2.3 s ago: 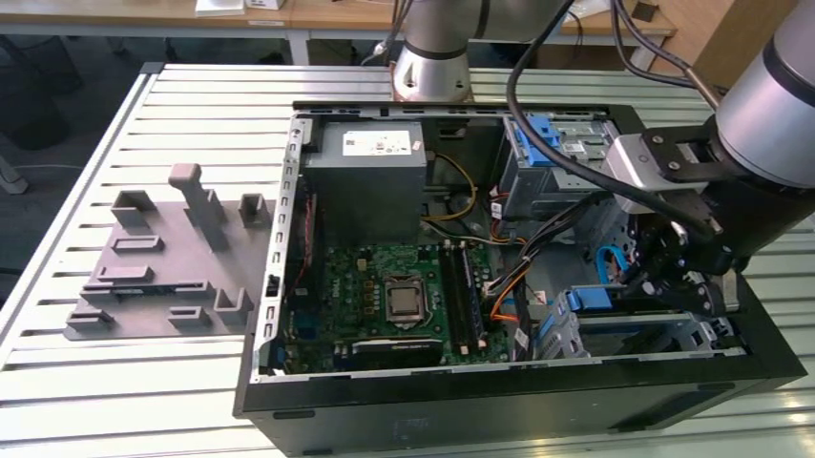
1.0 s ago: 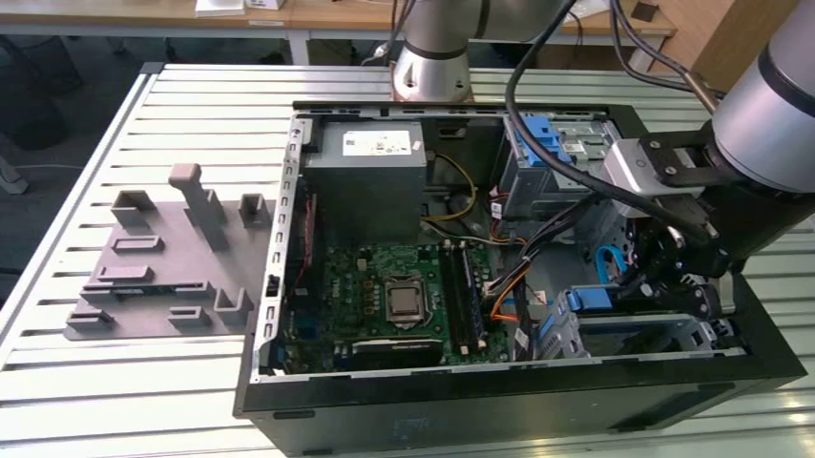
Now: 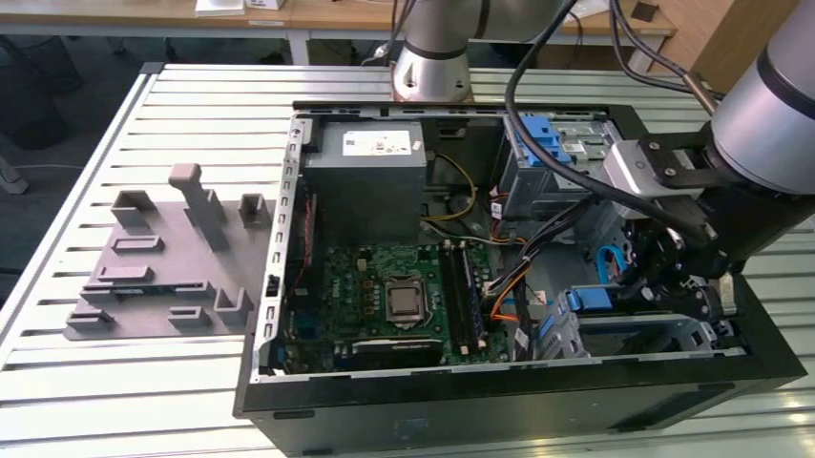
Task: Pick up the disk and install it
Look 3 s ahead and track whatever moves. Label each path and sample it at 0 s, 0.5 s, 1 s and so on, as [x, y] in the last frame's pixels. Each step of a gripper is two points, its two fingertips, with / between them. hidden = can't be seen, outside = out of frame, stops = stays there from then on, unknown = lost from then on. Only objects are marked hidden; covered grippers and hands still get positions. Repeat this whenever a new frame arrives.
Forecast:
gripper: [631, 282]/[637, 296] [633, 281]/[639, 294] [634, 279]/[640, 293] [636, 277]/[642, 290] [639, 277]/[643, 287] [641, 281]/[642, 281] [643, 279]/[643, 280]

